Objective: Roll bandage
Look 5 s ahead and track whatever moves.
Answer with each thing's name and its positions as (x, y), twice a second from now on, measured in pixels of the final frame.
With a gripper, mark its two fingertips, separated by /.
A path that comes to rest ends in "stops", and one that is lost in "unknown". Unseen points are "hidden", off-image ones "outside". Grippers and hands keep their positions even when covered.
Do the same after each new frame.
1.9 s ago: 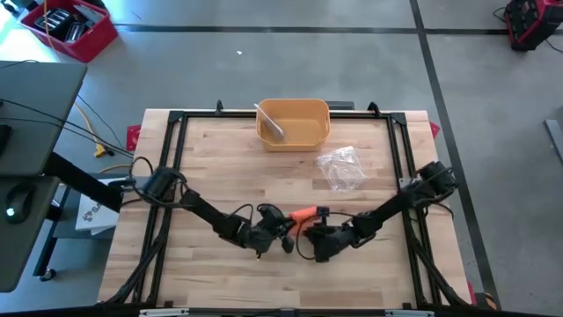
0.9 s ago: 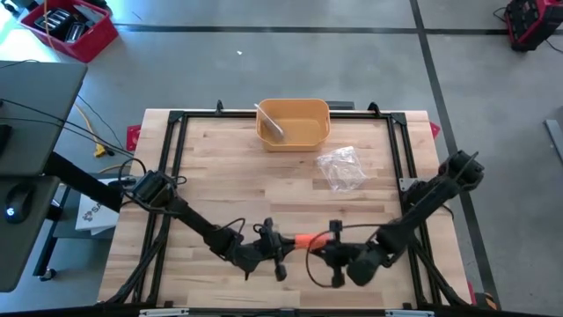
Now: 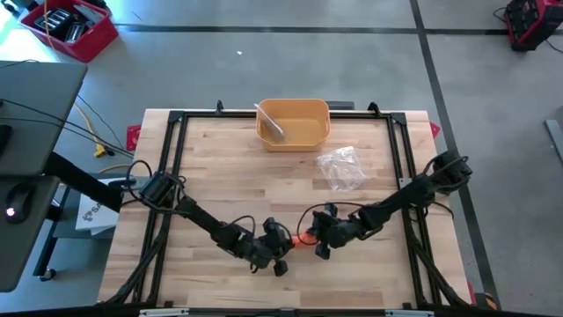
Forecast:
orange bandage: (304, 240) (303, 240) (303, 240) (303, 241) (303, 241) (306, 244) (307, 246) (308, 246) (308, 246) (314, 241) (342, 231)
robot's left gripper: (296, 245)/(296, 245) (294, 238)/(294, 240) (289, 231)/(291, 240) (281, 226)/(282, 237) (290, 243)/(290, 253) (302, 240)/(302, 246) (301, 239)/(302, 246) (303, 239)/(304, 245) (304, 239)/(305, 245) (302, 236)/(303, 242) (303, 219)/(304, 225)
robot's right gripper: (307, 230)/(307, 230) (307, 233)/(307, 233) (308, 237)/(308, 237) (307, 237)/(307, 237) (308, 237)/(308, 237) (309, 240)/(310, 236) (317, 252)/(315, 240) (306, 255)/(306, 242) (307, 255)/(305, 239) (306, 251)/(306, 236) (331, 239)/(331, 237)

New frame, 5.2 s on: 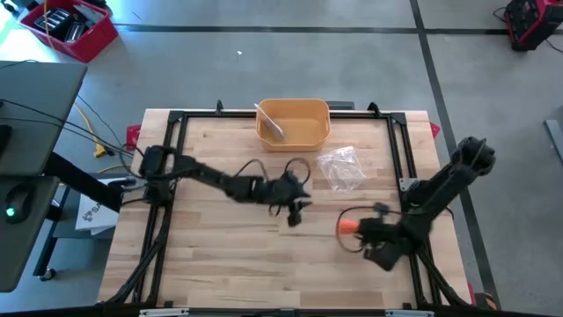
orange bandage: (353, 227) (368, 220) (370, 223) (357, 219) (333, 221) stops
clear plastic bag: (341, 168) (339, 168) (307, 201) (270, 202) (268, 201) (276, 212) (280, 218) (278, 218) (275, 215) (268, 217) (263, 219)
robot's left gripper: (310, 198)/(311, 204) (340, 177)/(341, 181) (299, 216)/(299, 216) (260, 219)/(260, 219) (265, 212)/(265, 213) (267, 222)/(267, 222) (267, 229)/(267, 229) (260, 220)/(260, 230) (240, 197)/(241, 203) (255, 223)/(257, 230) (235, 189)/(238, 196)
robot's right gripper: (357, 232)/(357, 230) (373, 222)/(374, 220) (372, 226)/(373, 224) (360, 225)/(361, 223) (333, 223)/(333, 221) (335, 229)/(335, 217) (342, 219)/(343, 206) (304, 215)/(305, 202) (296, 225)/(296, 217) (297, 217)/(298, 210) (285, 226)/(285, 219)

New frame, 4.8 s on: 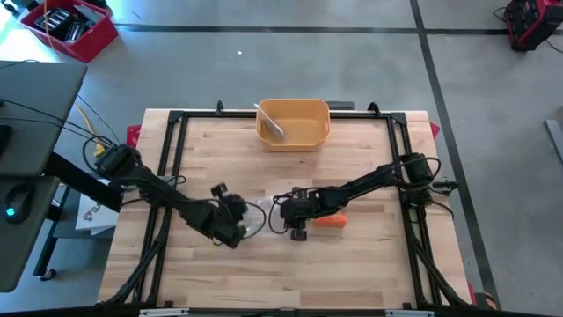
clear plastic bag: (264, 217) (261, 220) (259, 217) (257, 214) (259, 200) (262, 182) (266, 183) stops
robot's left gripper: (242, 200)/(245, 207) (250, 220)/(253, 226) (244, 217)/(248, 223) (245, 220)/(248, 226) (241, 203)/(244, 209) (259, 182)/(263, 189) (258, 177)/(262, 184) (270, 176)/(273, 184) (268, 169)/(271, 176) (270, 178)/(271, 185) (271, 179)/(272, 186)
robot's right gripper: (287, 223)/(288, 216) (288, 222)/(285, 214) (281, 223)/(276, 218) (275, 214)/(271, 209) (273, 210)/(273, 210) (281, 186)/(281, 186) (289, 178)/(289, 178) (284, 181)/(284, 181) (284, 180)/(284, 180) (281, 184)/(281, 184) (281, 186)/(281, 186)

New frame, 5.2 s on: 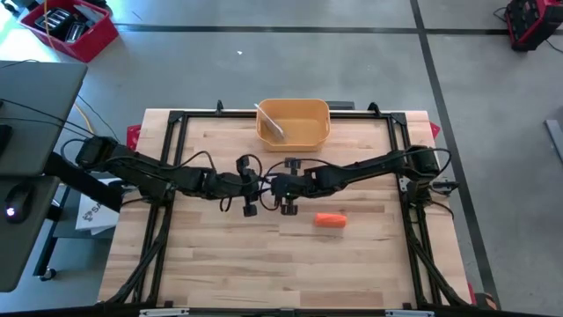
clear plastic bag: (267, 185) (267, 185) (267, 187) (269, 189) (272, 192) (274, 194) (274, 196) (274, 197) (276, 192) (275, 188) (275, 187)
robot's left gripper: (269, 180)/(271, 188) (263, 178)/(264, 185) (263, 188)/(263, 189) (264, 189)/(264, 189) (266, 191)/(266, 191) (271, 194)/(271, 194) (271, 194)/(271, 194) (276, 192)/(277, 199) (273, 194)/(274, 200) (268, 185)/(268, 185) (269, 190)/(269, 190)
robot's right gripper: (278, 184)/(278, 184) (275, 187)/(275, 187) (275, 191)/(275, 191) (285, 209)/(284, 204) (275, 212)/(274, 204) (278, 199)/(278, 190) (280, 202)/(279, 202) (280, 205)/(280, 205) (280, 204)/(280, 204) (282, 204)/(282, 204) (282, 201)/(281, 194)

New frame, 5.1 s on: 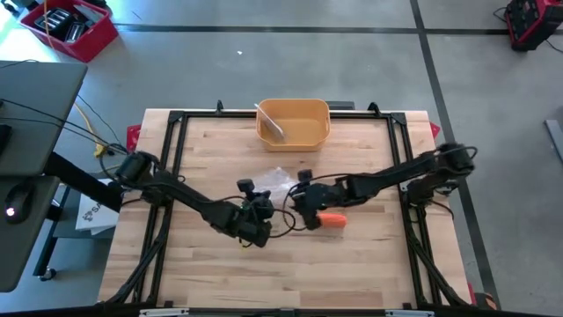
orange bandage: (330, 220) (330, 220) (330, 220) (322, 215) (310, 205) (302, 199) (300, 197) (294, 192) (287, 189) (287, 198) (292, 207)
clear plastic bag: (275, 187) (273, 186) (272, 186) (277, 187) (284, 187) (287, 186) (284, 183) (279, 180) (276, 182) (283, 189) (296, 202)
robot's left gripper: (270, 190)/(270, 190) (270, 194)/(270, 194) (271, 198)/(271, 198) (273, 199)/(273, 199) (282, 200)/(282, 200) (286, 195)/(286, 195) (291, 196)/(291, 196) (293, 198)/(293, 198) (295, 201)/(295, 201) (291, 203)/(291, 203) (289, 204)/(289, 204)
robot's right gripper: (288, 206)/(286, 196) (341, 231)/(339, 221) (342, 226)/(340, 210) (338, 226)/(337, 215) (317, 219)/(317, 217) (307, 206)/(307, 204) (308, 205)/(308, 204) (302, 199)/(303, 197) (294, 193)/(295, 191) (292, 202)/(294, 195) (300, 213)/(301, 206)

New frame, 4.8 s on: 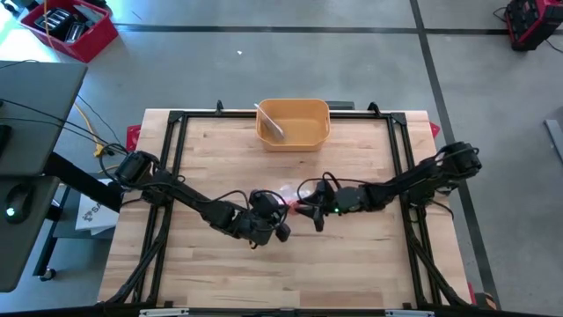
orange bandage: (291, 206) (294, 208) (291, 213) (284, 207) (279, 199) (283, 207) (289, 229) (292, 239) (292, 238) (293, 236) (298, 232)
clear plastic bag: (293, 198) (300, 208) (296, 212) (287, 202) (283, 193) (287, 200) (292, 224) (295, 235) (295, 232) (295, 230) (297, 226)
robot's left gripper: (289, 205)/(289, 205) (287, 203)/(287, 203) (287, 207)/(287, 207) (281, 198)/(282, 200) (276, 188)/(280, 195) (272, 195)/(275, 199) (280, 241)/(281, 245) (285, 226)/(286, 229) (277, 215)/(280, 219) (272, 203)/(274, 207) (294, 205)/(297, 215)
robot's right gripper: (294, 208)/(296, 201) (321, 228)/(318, 218) (315, 212)/(314, 204) (314, 204)/(314, 204) (316, 204)/(316, 203) (297, 197)/(299, 192) (303, 232)/(303, 229) (301, 216)/(303, 207) (290, 217)/(291, 209) (285, 214)/(285, 214) (299, 213)/(299, 213)

